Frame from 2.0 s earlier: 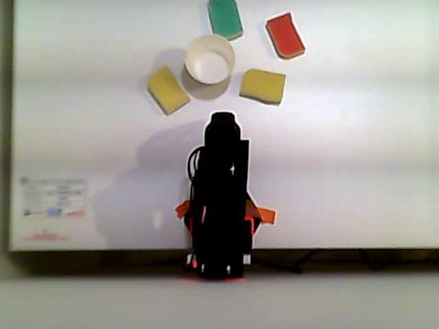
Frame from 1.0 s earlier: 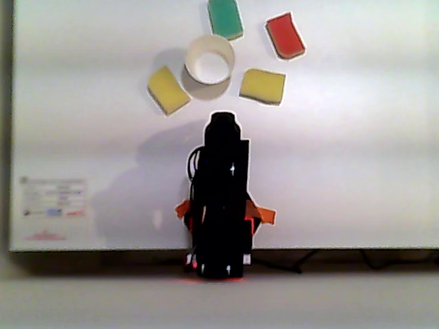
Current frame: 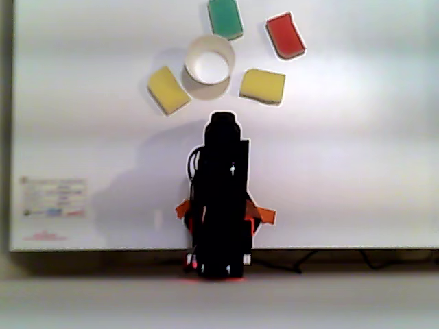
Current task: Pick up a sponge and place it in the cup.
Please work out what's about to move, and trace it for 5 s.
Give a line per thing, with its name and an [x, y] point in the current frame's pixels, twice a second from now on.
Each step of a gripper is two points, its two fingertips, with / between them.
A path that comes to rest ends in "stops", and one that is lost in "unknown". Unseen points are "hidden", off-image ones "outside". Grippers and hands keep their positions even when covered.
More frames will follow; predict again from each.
yellow sponge: [263, 86] [263, 86] [263, 86] [263, 86] [263, 86] [263, 86] [263, 86] [263, 86] hidden [259, 86] [261, 76]
black robot gripper: [223, 115]/[223, 119] [220, 112]/[220, 116] [219, 112]/[219, 117] [228, 120]/[227, 126] [248, 102]/[245, 114] [261, 77]/[254, 106] [267, 63]/[257, 99] [269, 67]/[259, 102] [267, 71]/[259, 102] [262, 78]/[258, 95] [263, 70]/[260, 83]

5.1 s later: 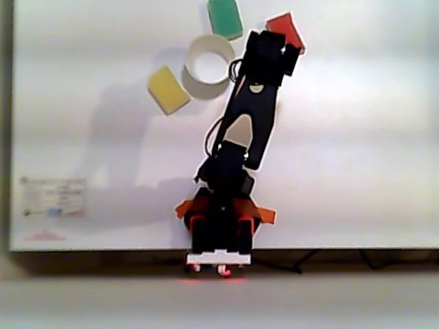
yellow sponge: [262, 74] hidden hidden [214, 61] [212, 59] [211, 60] stops
black robot gripper: [263, 68]/[261, 80] [247, 49]/[245, 61] [225, 49]/[225, 61] [214, 55]/[215, 67] [212, 52]/[212, 66] [218, 63]/[218, 85] [228, 94]/[227, 115] [223, 110]/[223, 119] [223, 109]/[223, 114] stops

